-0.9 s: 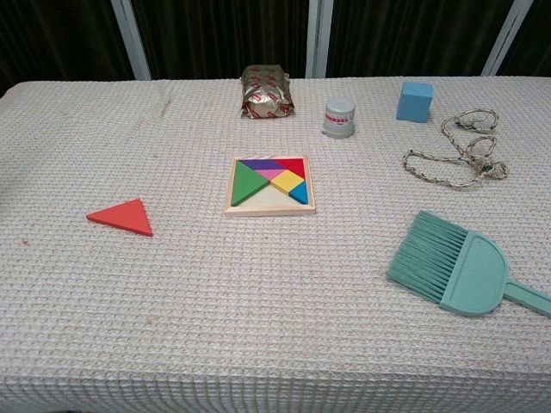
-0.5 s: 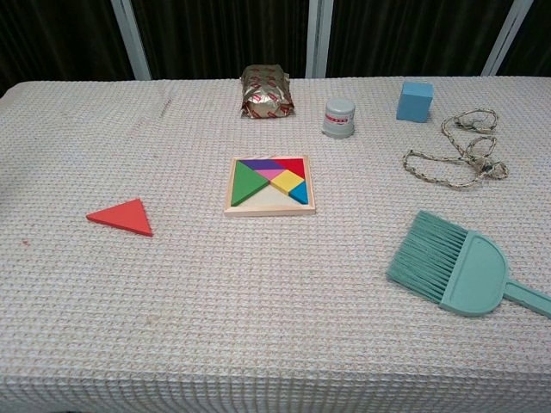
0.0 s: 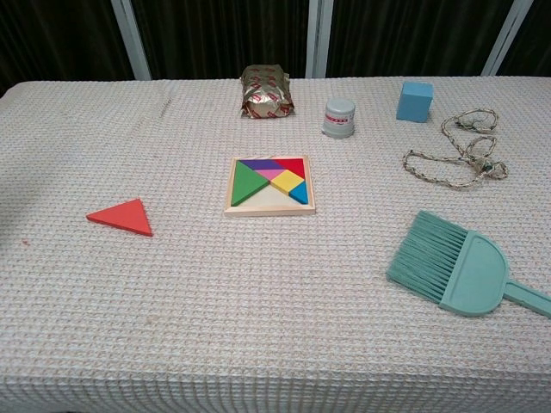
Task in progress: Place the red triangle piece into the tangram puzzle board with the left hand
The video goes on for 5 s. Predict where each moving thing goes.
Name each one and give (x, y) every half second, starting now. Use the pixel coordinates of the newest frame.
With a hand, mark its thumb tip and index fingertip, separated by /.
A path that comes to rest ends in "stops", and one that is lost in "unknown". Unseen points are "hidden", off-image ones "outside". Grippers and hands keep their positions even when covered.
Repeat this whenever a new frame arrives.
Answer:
red triangle piece: (125, 217) (125, 217) (125, 217) (125, 217) (125, 217) (125, 217) (128, 211) (150, 187) (185, 174) (224, 183) (253, 188)
left robot hand: outside (31, 245)/(82, 160) (87, 250)/(133, 176) (111, 243)/(152, 180) (118, 231)/(153, 188) (119, 228)/(147, 197) (122, 222)/(148, 193) (144, 198)/(167, 169) (180, 185)/(197, 157) (224, 196)/(232, 166) (254, 200)/(259, 170)

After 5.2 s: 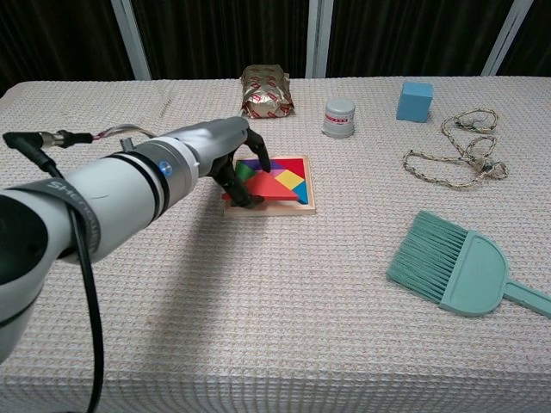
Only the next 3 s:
red triangle piece: (262, 188) (269, 198) stops
left robot hand: (263, 200)/(267, 170) (269, 206)/(275, 175) (264, 201)/(267, 163) (264, 203)/(259, 156) (264, 198)/(257, 150) (192, 166)/(196, 104) (90, 127)/(110, 46)

